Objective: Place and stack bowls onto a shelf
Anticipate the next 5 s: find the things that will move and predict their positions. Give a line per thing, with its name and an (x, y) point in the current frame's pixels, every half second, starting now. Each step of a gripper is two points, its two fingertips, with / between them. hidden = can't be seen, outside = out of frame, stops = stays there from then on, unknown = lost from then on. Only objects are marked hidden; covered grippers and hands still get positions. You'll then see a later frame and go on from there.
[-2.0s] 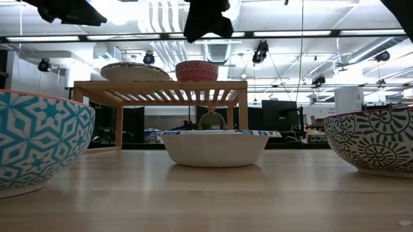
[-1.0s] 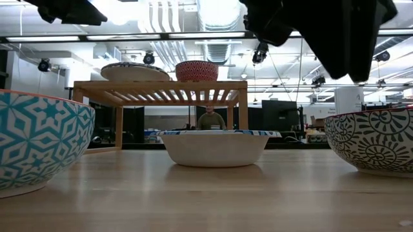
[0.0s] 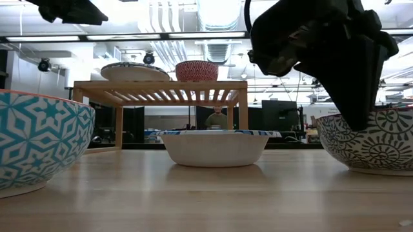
black and white floral bowl: (379, 140) (348, 66) (275, 39) (203, 11) (205, 41) (203, 49) (199, 53) (195, 57) stops
robot's right gripper: (362, 128)/(363, 128) (326, 47)/(326, 47) outside (211, 5)/(211, 5) (220, 42)/(220, 42) (220, 49)/(219, 49) (211, 54)/(211, 54) (210, 54)/(209, 53) (212, 55)/(208, 53) (215, 38)/(213, 37) (194, 38)/(194, 38)

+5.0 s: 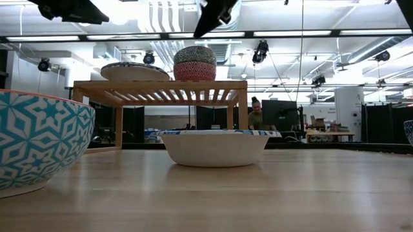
white paper bowl: hidden hidden hidden hidden hidden hidden hidden hidden hidden (5, 87) (87, 26)
robot's left gripper: (100, 20)/(107, 18) (100, 20)/(107, 18) (100, 21)/(107, 18) (107, 37)/(103, 18) (52, 83)/(55, 62) outside outside outside outside outside outside
robot's right gripper: (195, 37)/(195, 37) (192, 46)/(192, 46) (194, 41)/(194, 41) (218, 18)/(218, 18) (255, 14)/(255, 14) (258, 21)/(258, 21) (258, 22)/(258, 22) (258, 22)/(258, 22) (260, 16)/(260, 16) (261, 18)/(261, 18) (262, 22)/(262, 22)

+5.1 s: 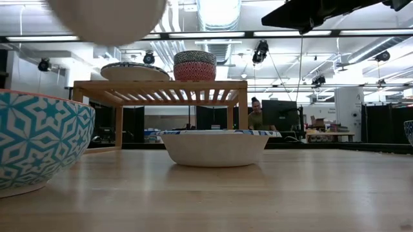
white paper bowl: (107, 10) (139, 21) (138, 44) (130, 57) (127, 62) (128, 70) stops
robot's left gripper: outside (140, 1)/(141, 1) (138, 36)/(138, 36) (130, 52)/(130, 52) (128, 54)/(130, 53) (128, 53)/(131, 52) (129, 39)/(131, 36) (150, 20)/(149, 12) outside outside outside
robot's right gripper: (262, 22)/(262, 22) (262, 22)/(262, 22) (263, 26)/(263, 26) (263, 28)/(263, 28) (263, 28)/(263, 28) (263, 28)/(263, 28) (264, 31)/(264, 31) (264, 31)/(264, 31) (264, 31)/(264, 31) (263, 23)/(263, 23) outside

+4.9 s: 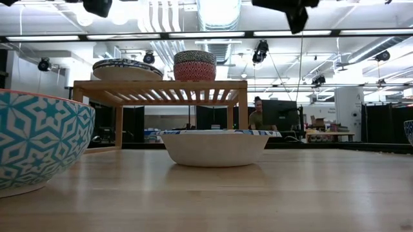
dark blue patterned bowl: (410, 133) (410, 133) (410, 133) (410, 133) (410, 133) (410, 133) (409, 127) (355, 79) (288, 43) (236, 32) (203, 25)
robot's left gripper: outside (125, 15)/(121, 12) (123, 22)/(119, 19) (124, 18)/(120, 14) (124, 17)/(120, 14) (124, 18)/(120, 14) (124, 18)/(120, 14) (124, 18)/(121, 15) (125, 17)/(121, 14) (126, 13)/(122, 10) (126, 13)/(122, 10)
robot's right gripper: (252, 1)/(252, 1) (237, 28)/(237, 28) (281, 60)/(281, 60) (344, 81)/(344, 81) (406, 99)/outside outside outside (387, 78)/(387, 78) (261, 27)/(261, 27) (217, 32)/(217, 32) (214, 34)/(214, 33)

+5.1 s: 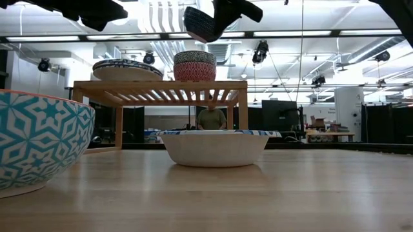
dark blue patterned bowl: (203, 24) (197, 34) (193, 44) (194, 44) (194, 47) stops
robot's right gripper: (214, 34)/(214, 34) (206, 50)/(206, 50) (207, 52)/(207, 52) (208, 52)/(208, 52) (209, 53)/(207, 51) (209, 53)/(207, 51) (209, 53)/(207, 51) (209, 53)/(207, 51) (210, 52)/(207, 50) (207, 50)/(204, 49) (206, 49)/(204, 48)

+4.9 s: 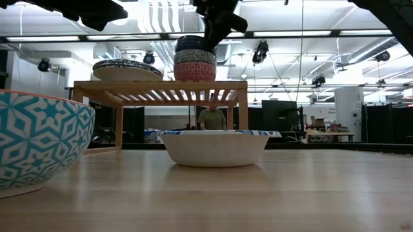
dark blue patterned bowl: (196, 48) (198, 46) (196, 50) (196, 52) (197, 53) (197, 55) stops
robot's right gripper: (207, 50)/(205, 48) (206, 49)/(205, 48) (207, 49)/(205, 47) (205, 41)/(202, 36) (205, 21)/(206, 21) (202, 42)/(202, 42) (199, 35)/(199, 35) (209, 40)/(209, 40) (205, 27)/(205, 27) (217, 40)/(217, 40) (217, 48)/(217, 48)

